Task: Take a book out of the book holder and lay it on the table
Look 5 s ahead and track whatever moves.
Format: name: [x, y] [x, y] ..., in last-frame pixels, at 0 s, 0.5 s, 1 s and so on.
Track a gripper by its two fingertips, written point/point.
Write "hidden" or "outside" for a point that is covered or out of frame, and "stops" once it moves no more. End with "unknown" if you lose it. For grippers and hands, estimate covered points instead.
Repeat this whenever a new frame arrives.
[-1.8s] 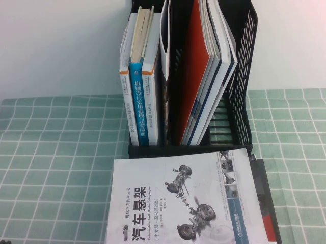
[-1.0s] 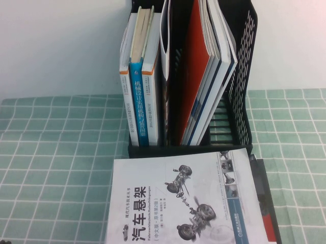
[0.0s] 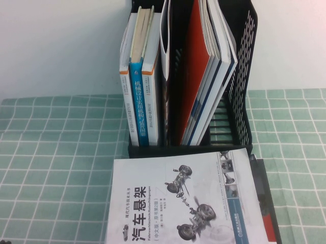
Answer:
robot's left gripper: outside outside outside outside outside outside outside outside outside [85, 33]/[85, 33] [252, 65]/[252, 65]

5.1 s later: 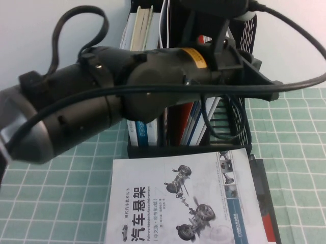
magazine with a man's portrait on the cover: [215, 73] [215, 73] [211, 73] [213, 72] [215, 72] [215, 72] [212, 72] [224, 57] [258, 37] [275, 53] [242, 115]
red magazine: [193, 71] [193, 71] [170, 73] [170, 73] [170, 73] [170, 73] [170, 73] [170, 72] [172, 72] [175, 71] [183, 71]
white book with navy stripe: [210, 72] [210, 72] [181, 73] [181, 73] [181, 73] [181, 73] [181, 73] [187, 73] [198, 72] [208, 73] [210, 73]
robot's left gripper: [259, 67]/[259, 67] [245, 63]/[245, 63] [209, 71]/[209, 71] [207, 77]/[207, 77] [204, 78]/[204, 78] [204, 77]/[204, 77] [207, 76]/[207, 76] [210, 78]/[210, 78] [177, 21]/[177, 21] [107, 68]/[107, 68] [120, 98]/[120, 98]
robot's right gripper: outside [289, 119]/[289, 119] [234, 106]/[246, 97] [209, 84]/[224, 78] [177, 118]/[192, 108] [222, 148]/[239, 140] [217, 78]/[237, 71] [235, 56]/[237, 56] outside outside [208, 129]/[209, 126]

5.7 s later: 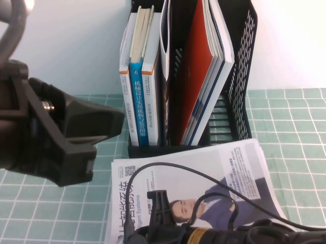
robot's left gripper: [123, 120]/[123, 120] [127, 118]/[127, 118] [90, 76]/[90, 76] outside outside [15, 207]/[15, 207] [54, 224]/[54, 224] [60, 228]/[60, 228] stops
robot's right gripper: [122, 241]/[122, 239] outside/[127, 222] [100, 228]/[106, 208] outside outside outside outside outside outside outside outside

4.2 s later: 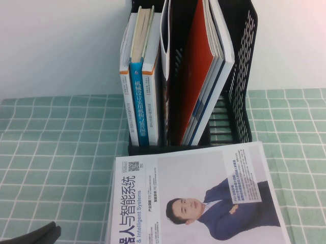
robot's left gripper: [60, 227]/[60, 227] [60, 227]/[60, 227] [60, 227]/[60, 227] [60, 227]/[60, 227] [60, 227]/[60, 227] [60, 227]/[60, 227] [60, 227]/[60, 227] [37, 220]/[37, 220] outside outside outside

